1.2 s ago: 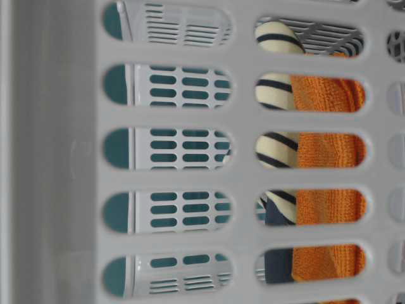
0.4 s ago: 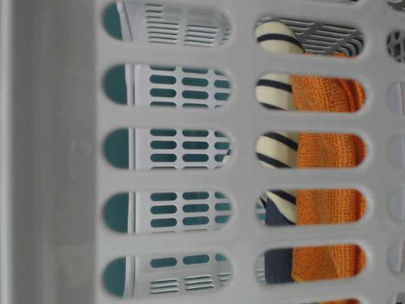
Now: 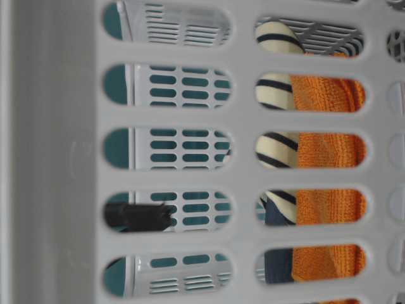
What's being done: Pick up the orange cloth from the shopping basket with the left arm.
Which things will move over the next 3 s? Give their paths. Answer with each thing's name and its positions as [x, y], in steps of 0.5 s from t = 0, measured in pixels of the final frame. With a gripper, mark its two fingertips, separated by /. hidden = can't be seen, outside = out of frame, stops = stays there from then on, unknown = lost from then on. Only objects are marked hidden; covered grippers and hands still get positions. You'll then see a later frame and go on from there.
orange knitted cloth: [333, 180] [333, 180] [334, 180] [335, 180] [244, 179] [152, 178] [79, 177]
black robot gripper: [172, 210]/[171, 220] [233, 181]/[233, 188] [300, 178]/[301, 184] [367, 179]/[369, 186] outside outside outside

